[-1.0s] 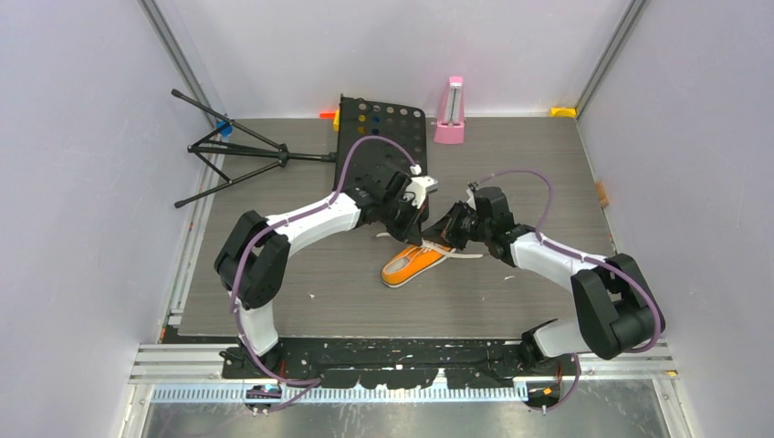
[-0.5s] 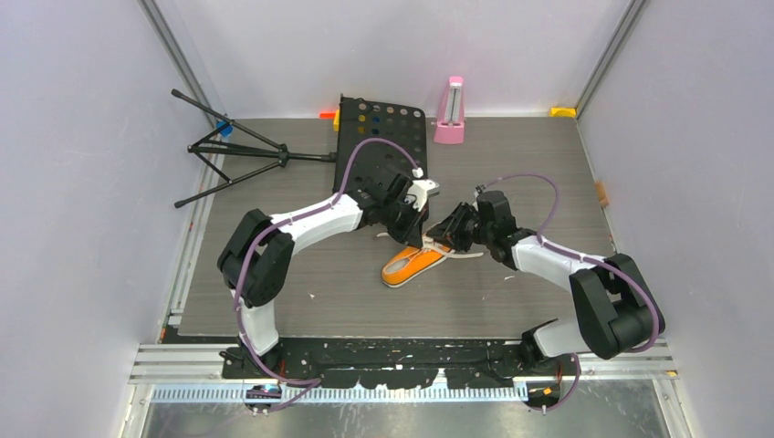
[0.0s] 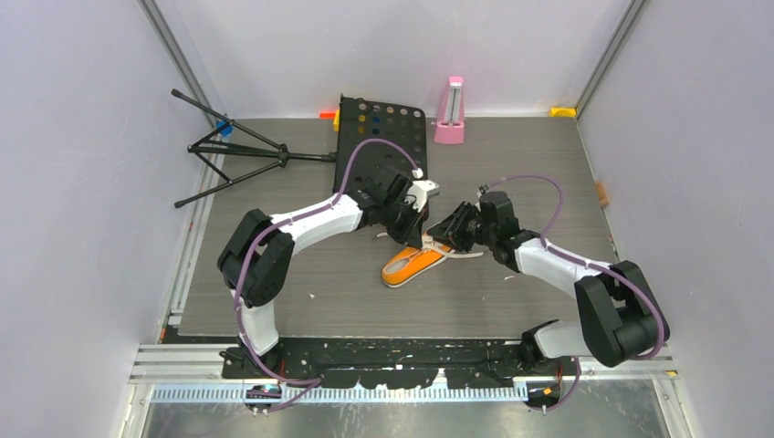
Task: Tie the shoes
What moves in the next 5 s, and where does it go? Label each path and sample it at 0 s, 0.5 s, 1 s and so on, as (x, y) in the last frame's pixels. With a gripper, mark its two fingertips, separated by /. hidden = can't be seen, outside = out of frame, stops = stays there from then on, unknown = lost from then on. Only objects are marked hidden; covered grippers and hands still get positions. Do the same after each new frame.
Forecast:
robot's left gripper: (421, 246)/(421, 246) (420, 246)/(421, 246) (411, 247)/(411, 247) (411, 244)/(412, 245) (411, 245)/(411, 245) (409, 244)/(413, 249) (410, 242)/(413, 245) (415, 244)/(417, 246) (414, 244)/(417, 247) (410, 243)/(410, 243) (398, 238)/(399, 238)
robot's right gripper: (429, 232)/(433, 237) (429, 237)/(429, 237) (436, 242)/(436, 242) (443, 243)/(443, 243) (447, 248)/(447, 248) (447, 252)/(447, 252) (446, 253)/(446, 253) (445, 252)/(445, 252) (445, 251)/(445, 251) (446, 251)/(446, 251) (456, 255)/(456, 255)

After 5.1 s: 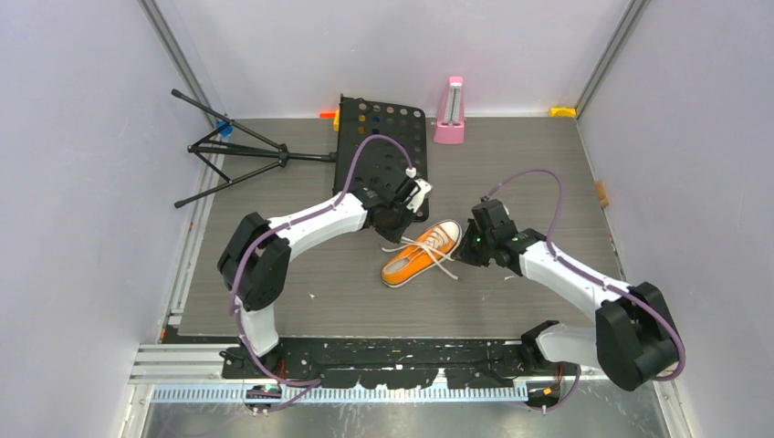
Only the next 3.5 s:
robot's left gripper: (397, 238)/(397, 238) (391, 238)/(391, 239) (389, 238)/(389, 238) (360, 242)/(360, 243) (300, 219)/(338, 222) (256, 239)/(292, 233) (262, 220)/(294, 218) (267, 214)/(300, 213)
robot's right gripper: (455, 256)/(455, 256) (456, 254)/(456, 254) (458, 254)/(458, 254) (463, 257)/(471, 261) (475, 212)/(508, 224) (513, 208)/(545, 222) (516, 216)/(548, 228) (515, 208)/(545, 218)

